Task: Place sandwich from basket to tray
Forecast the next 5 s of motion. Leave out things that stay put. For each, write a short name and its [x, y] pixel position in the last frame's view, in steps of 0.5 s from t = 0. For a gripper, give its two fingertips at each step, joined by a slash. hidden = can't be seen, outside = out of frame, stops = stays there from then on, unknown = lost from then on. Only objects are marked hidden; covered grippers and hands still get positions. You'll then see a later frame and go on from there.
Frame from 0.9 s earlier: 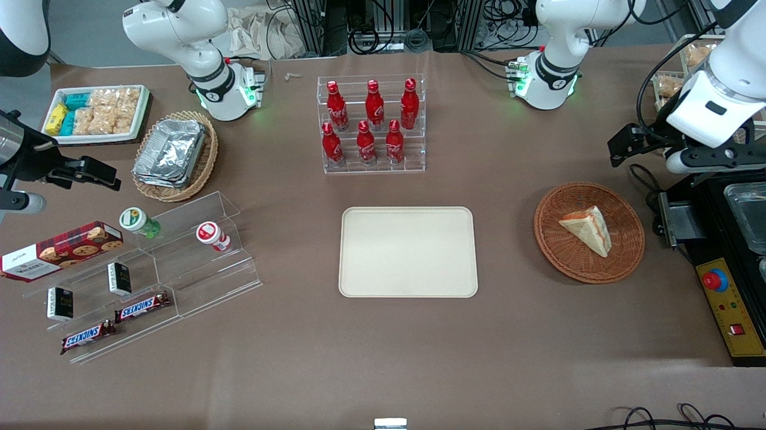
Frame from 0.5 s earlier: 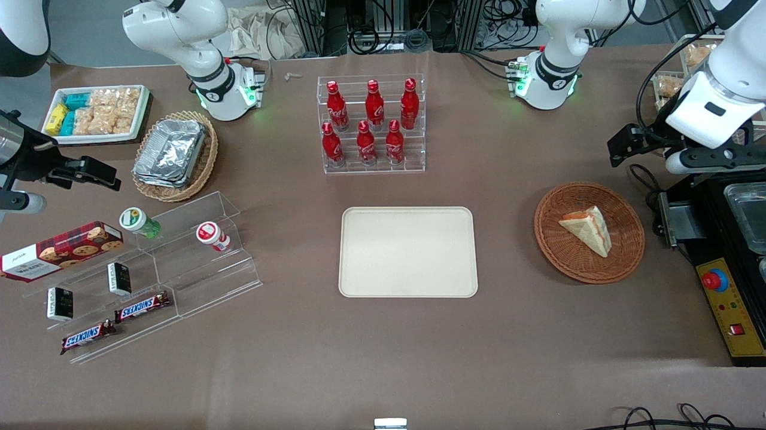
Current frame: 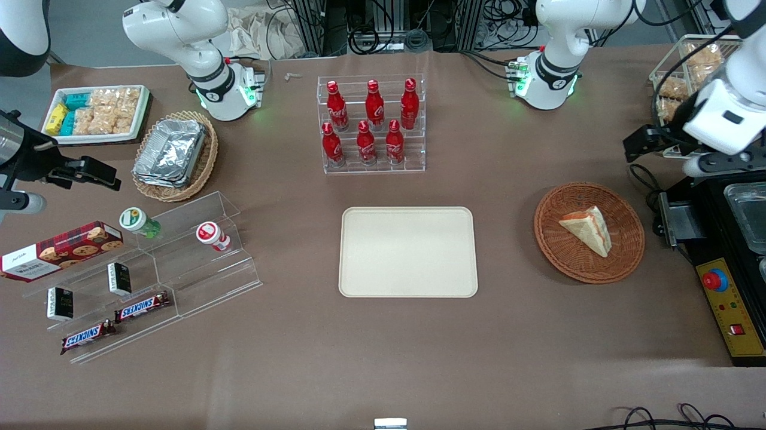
triangular sandwich: [588, 228] [588, 228] [588, 228] [588, 228] [588, 228] [588, 228] [588, 228] [593, 223] [577, 219] [532, 226] [488, 233]
gripper: [628, 159]/[676, 152] [631, 173]/[671, 158] [609, 189]/[637, 168] [609, 203]/[632, 179] [598, 223]/[617, 199] [589, 230]/[607, 207] [586, 230]/[600, 213] [589, 229]/[596, 220] [587, 207]/[594, 202] [535, 193]/[543, 191] [480, 208]/[488, 207]

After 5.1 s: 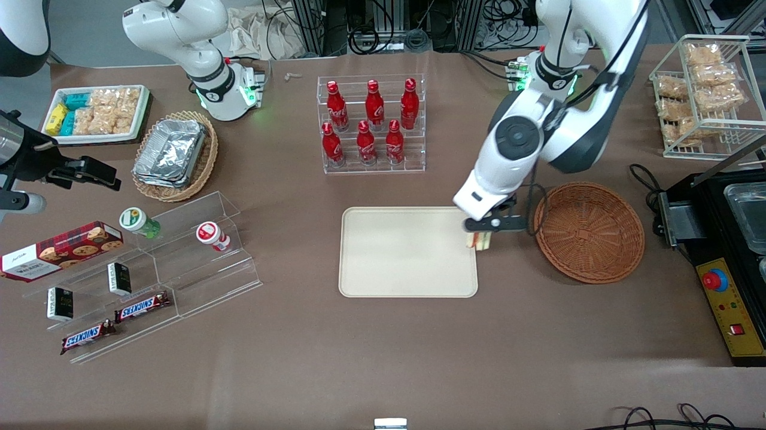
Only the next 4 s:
triangular sandwich: [480, 234] [458, 243] [455, 248] stops
gripper: [475, 212]/[483, 212] [455, 228]/[462, 228] [456, 237]/[463, 237] [452, 242]/[470, 242] [447, 244]/[479, 244] [459, 242]/[495, 240] [500, 220]/[541, 216] [577, 200]/[621, 190] [600, 180]/[646, 172]

